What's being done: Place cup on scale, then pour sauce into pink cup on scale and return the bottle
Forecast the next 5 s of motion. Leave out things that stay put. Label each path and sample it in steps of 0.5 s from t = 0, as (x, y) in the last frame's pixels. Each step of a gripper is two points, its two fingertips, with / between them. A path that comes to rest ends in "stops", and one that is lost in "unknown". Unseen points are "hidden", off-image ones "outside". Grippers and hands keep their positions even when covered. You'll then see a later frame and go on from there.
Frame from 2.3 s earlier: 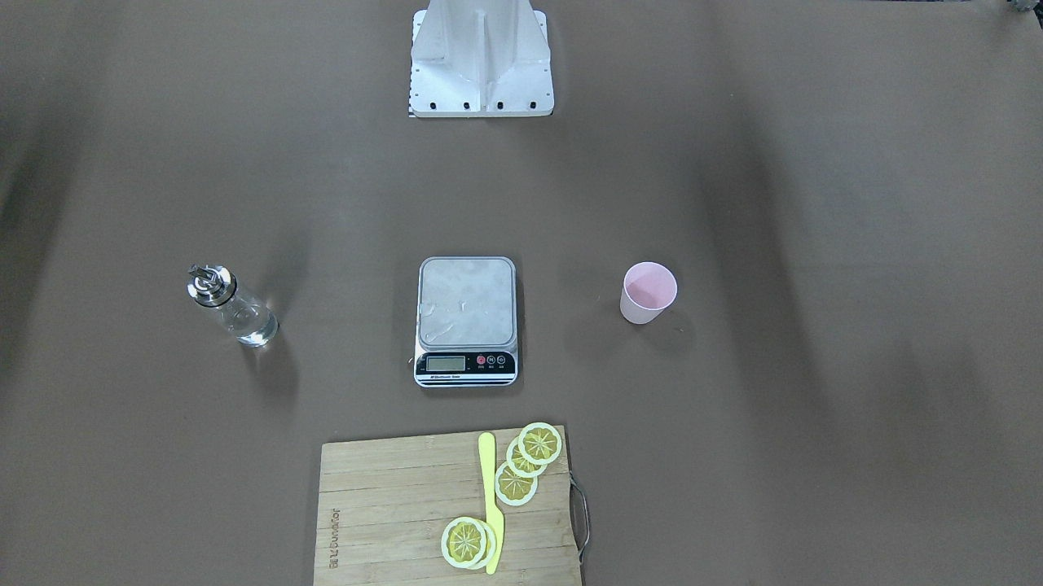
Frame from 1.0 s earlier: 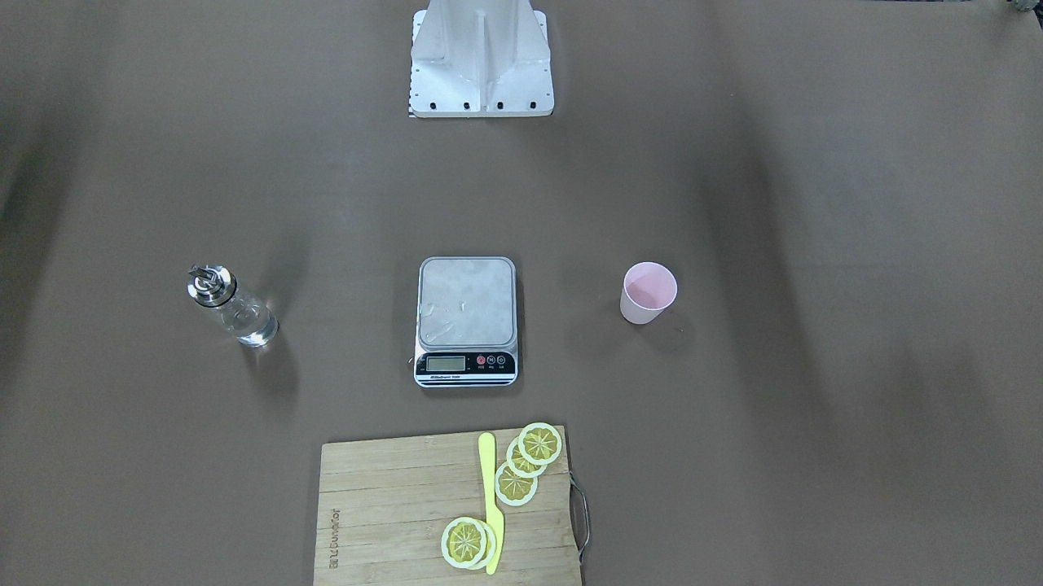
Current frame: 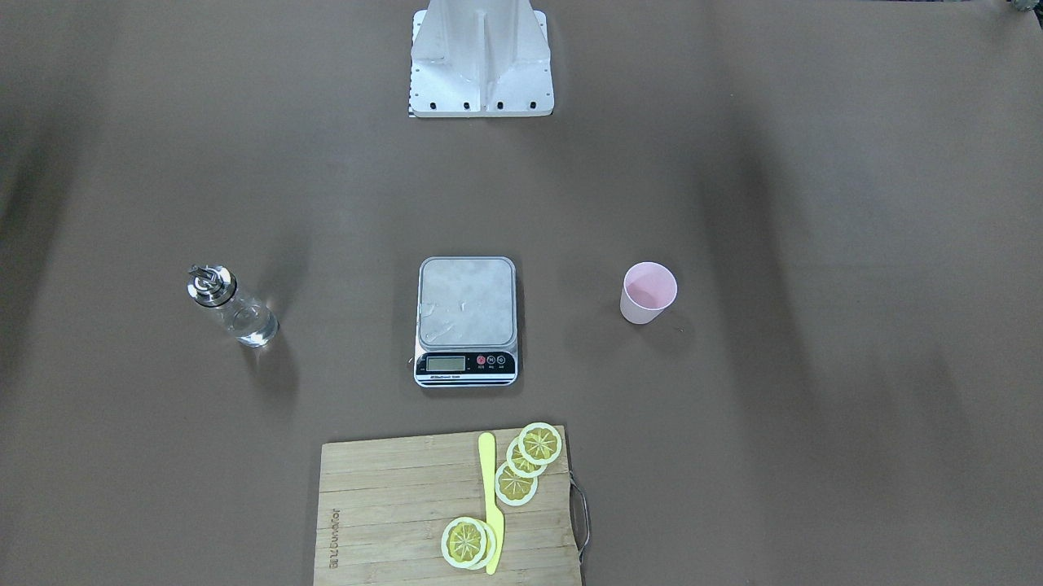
robot's left gripper: outside outside outside outside outside outside/(1027, 234) (1027, 243)/(973, 249) (987, 253)/(934, 260) (905, 266)/(854, 274) (794, 271)/(740, 271) (742, 270)/(687, 267)

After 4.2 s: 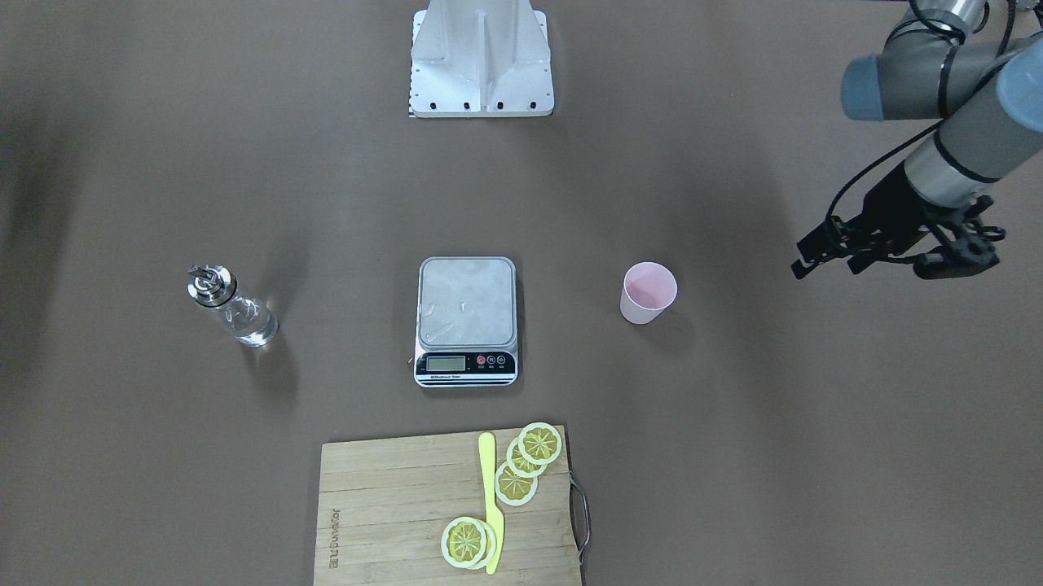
pink cup: (647, 293) (647, 293) (647, 293) (647, 293) (647, 293) (647, 293) (644, 289) (640, 282) (635, 275) (581, 276) (517, 279)
robot's left gripper: (854, 270)/(802, 274) (764, 273)/(709, 271) (730, 271)/(676, 268) (715, 282)/(661, 280) (706, 289)/(660, 288) (692, 292)/(652, 291) (678, 288)/(648, 288) (666, 286)/(664, 286) (665, 272)/(663, 272) (596, 256)/(594, 256) (507, 262)/(505, 263)

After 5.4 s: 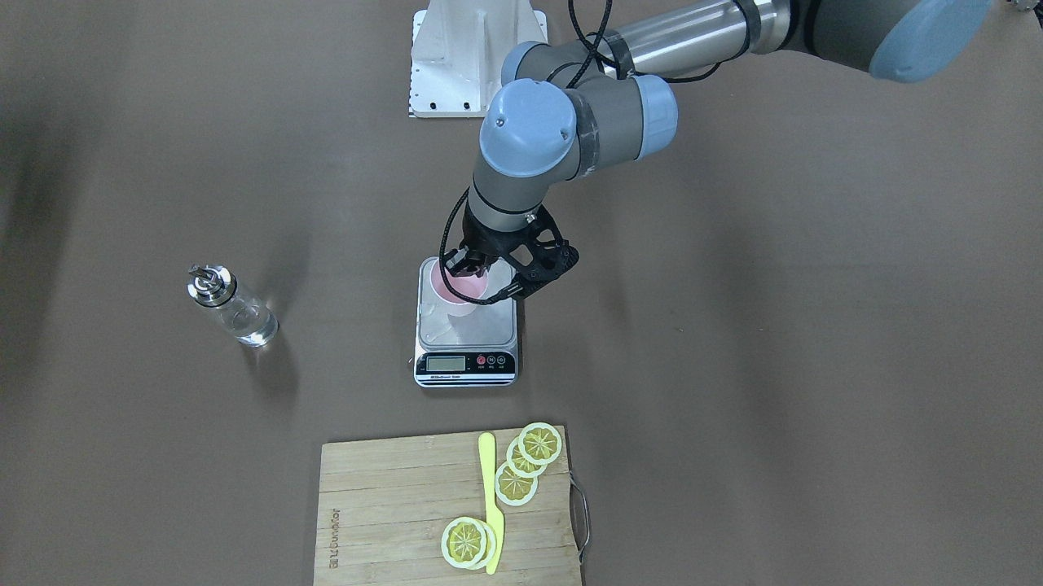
robot's left gripper: (481, 270)/(480, 271) (487, 270)/(485, 270) (502, 256)/(465, 272) (566, 248)/(511, 268) (631, 251)/(577, 271) (677, 253)/(623, 269) (754, 259)/(698, 272) (821, 276)/(765, 294) (836, 272)/(780, 291) stops
robot's right gripper: outside outside outside outside outside (131, 159)/(43, 180) (154, 159)/(77, 179) (207, 194)/(137, 214) (236, 212)/(172, 228) (254, 240)/(192, 258) (260, 253)/(196, 271)

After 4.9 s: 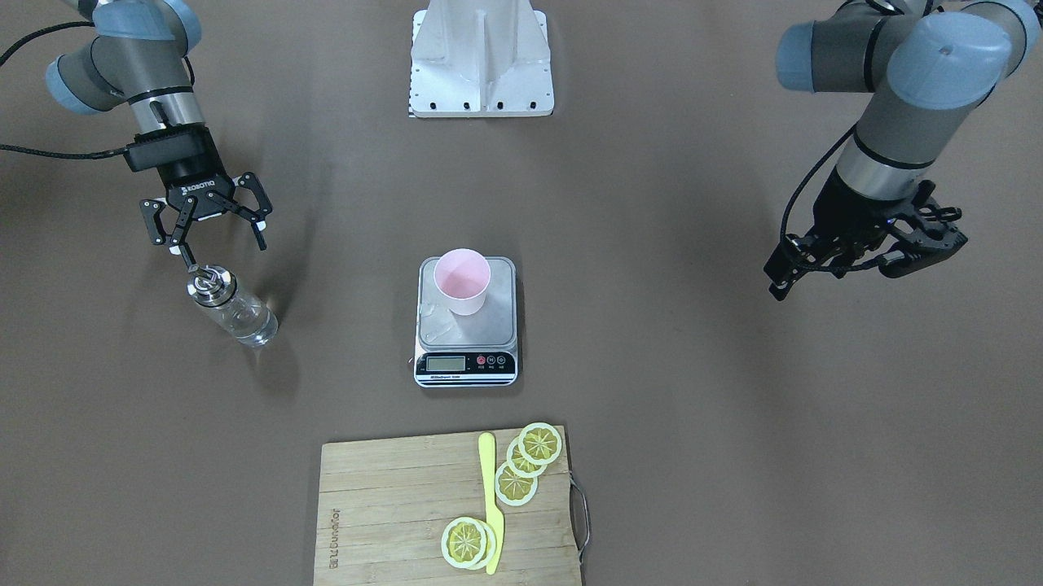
clear glass bottle with metal spout: (235, 308) (235, 308) (235, 308) (236, 308) (237, 310) (239, 311) (237, 323) (245, 326) (270, 313) (299, 291) (320, 280)
robot's right gripper: (262, 250)/(198, 268) (258, 273)/(193, 290) (256, 293)/(189, 309) (262, 307)/(199, 324) (267, 311)/(208, 329) (265, 318)/(219, 333) (258, 330)/(210, 347) (284, 338)/(233, 359) (301, 326)/(251, 338) (328, 301)/(297, 303) (319, 295)/(309, 292)

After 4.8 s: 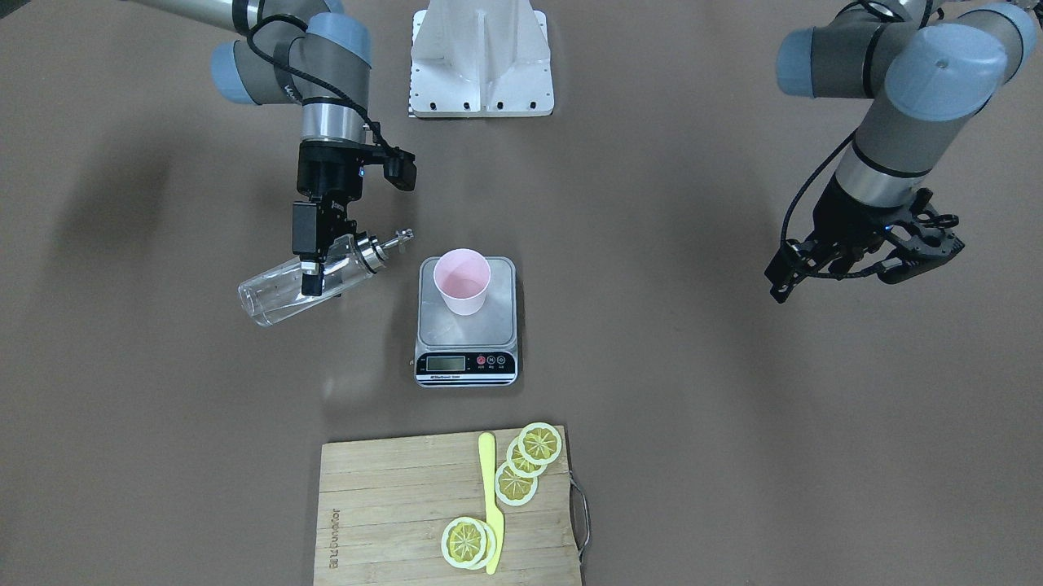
clear glass bottle with metal spout: (315, 280) (325, 281) (336, 281) (347, 282) (340, 286) (334, 291) (284, 295) (248, 306) (237, 323) (231, 335) (237, 335)
robot's left gripper: (832, 277)/(778, 297) (834, 279)/(781, 300) (836, 282)/(783, 303) (837, 284)/(784, 306) (837, 284)/(784, 305) (851, 281)/(796, 301) (953, 279)/(888, 287) (970, 276)/(902, 282) stops
robot's right gripper: (329, 296)/(310, 295) (321, 293)/(317, 289) (342, 292)/(344, 287) (351, 301)/(348, 296) (376, 304)/(352, 300) (368, 308)/(328, 309) (316, 310)/(264, 316) (265, 321)/(211, 329) (254, 334)/(203, 340) (259, 354)/(211, 362) (263, 353)/(216, 361)

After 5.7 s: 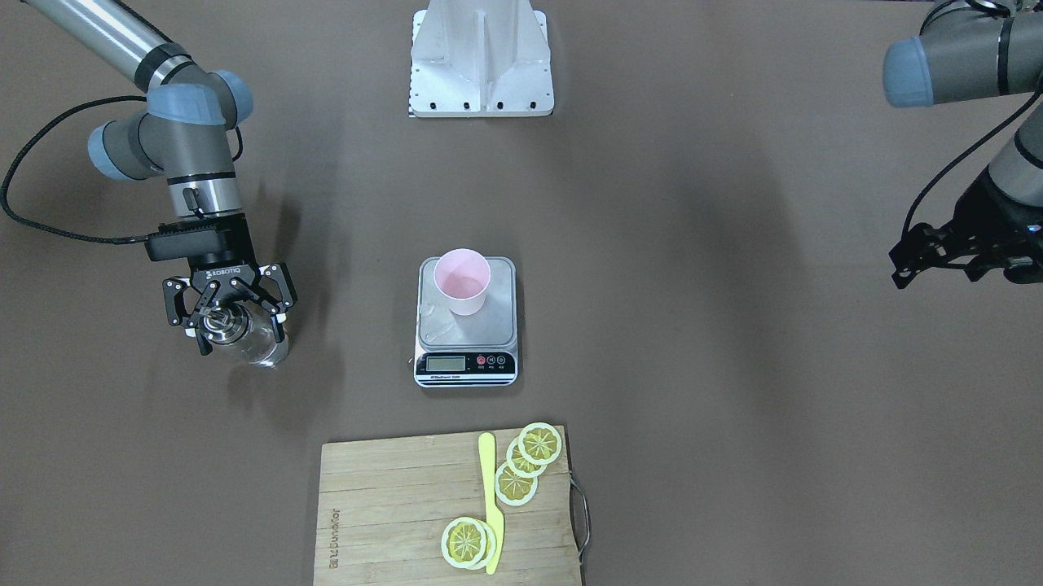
robot's left gripper: (967, 276)/(899, 282) (967, 276)/(899, 282) (967, 275)/(900, 281) (968, 275)/(900, 281) (971, 275)/(903, 281) outside/(986, 288) outside outside outside stops
robot's right gripper: (276, 342)/(212, 352) (275, 313)/(209, 325) (240, 239)/(172, 256) (152, 193)/(79, 221) outside outside outside outside outside stops

